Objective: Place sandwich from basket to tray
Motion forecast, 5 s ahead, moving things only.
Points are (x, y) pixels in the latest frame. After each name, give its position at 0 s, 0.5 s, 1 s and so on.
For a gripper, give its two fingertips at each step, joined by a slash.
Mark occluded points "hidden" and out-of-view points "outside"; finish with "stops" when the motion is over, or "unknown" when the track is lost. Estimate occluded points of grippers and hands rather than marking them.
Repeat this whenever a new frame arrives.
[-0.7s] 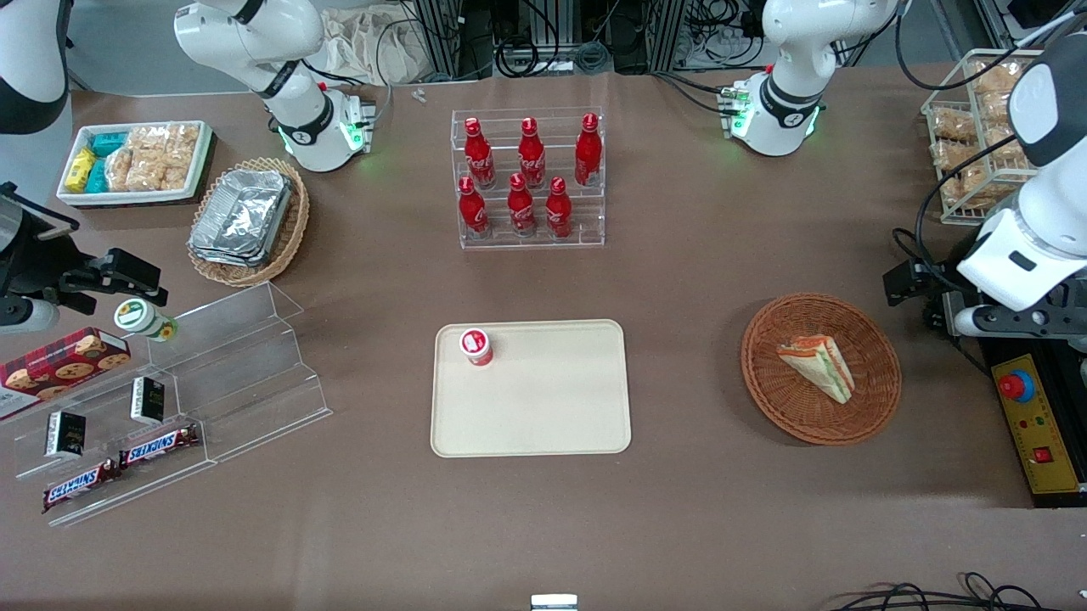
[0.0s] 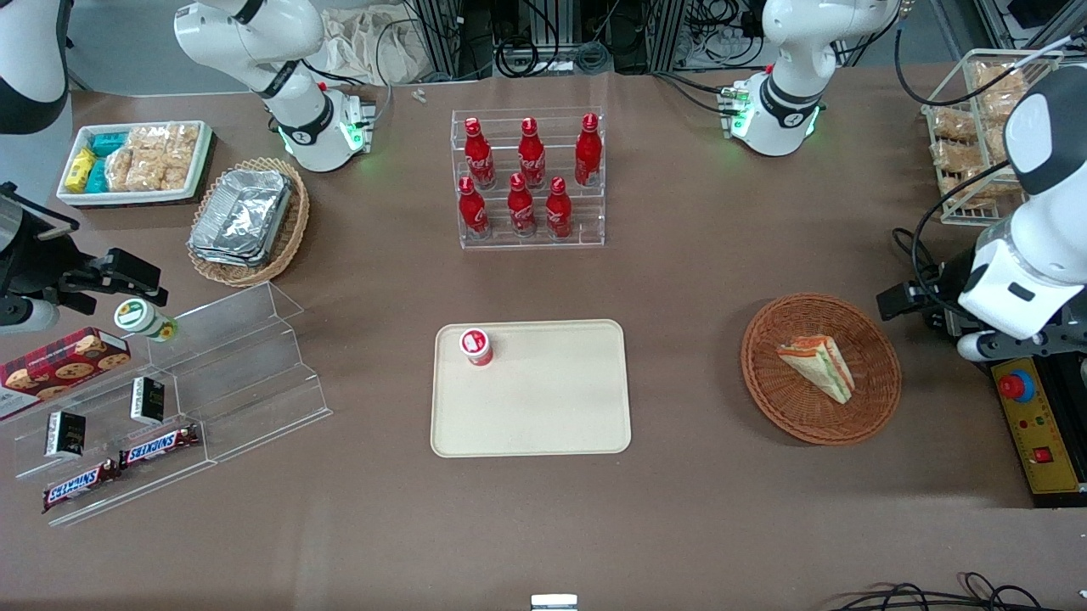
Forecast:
wrapped triangular sandwich: (819, 367) (819, 367) (819, 367) (819, 367) (819, 367) (824, 363) (840, 353) (857, 343) (795, 349) (692, 363) (618, 375)
gripper: (882, 319)/(944, 310) (847, 356)/(892, 330) (823, 367)/(857, 336) (817, 373)/(848, 342) (812, 371)/(841, 340) (810, 370)/(825, 347) (826, 373)/(834, 360) (858, 343)/(866, 334) (792, 334)/(803, 330) (663, 357)/(674, 356) (604, 364)/(614, 364)

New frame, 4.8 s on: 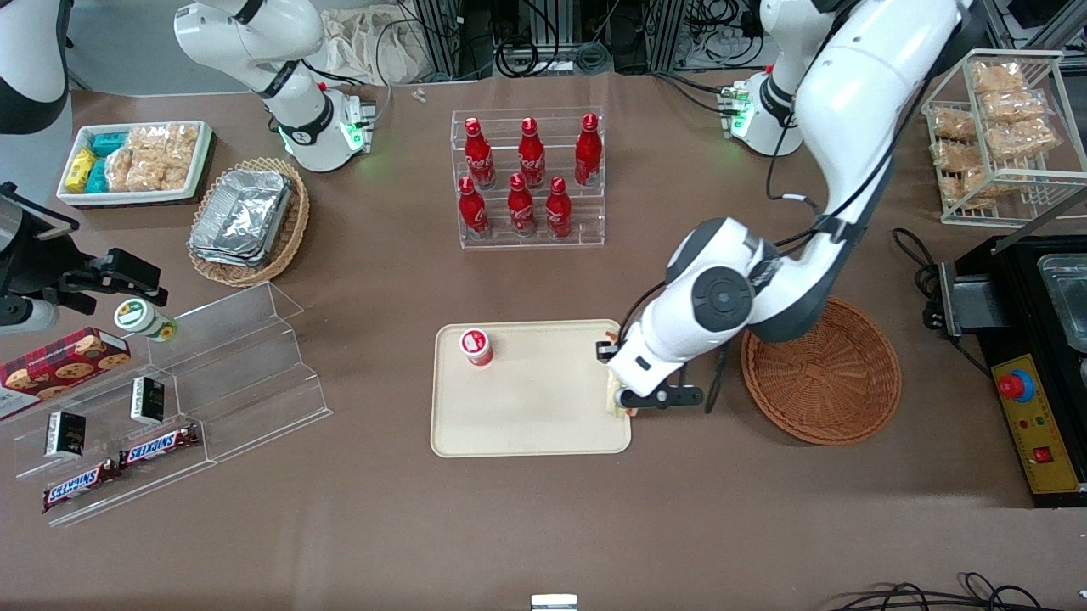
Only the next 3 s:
wrapped triangular sandwich: (622, 373) (609, 377) (595, 381) stops
gripper: (615, 363)/(626, 363) (594, 363)/(604, 363) (590, 371)/(598, 371) (578, 375)/(611, 373) (601, 397)/(649, 390) (703, 394)/(755, 374) (787, 364)/(845, 353)

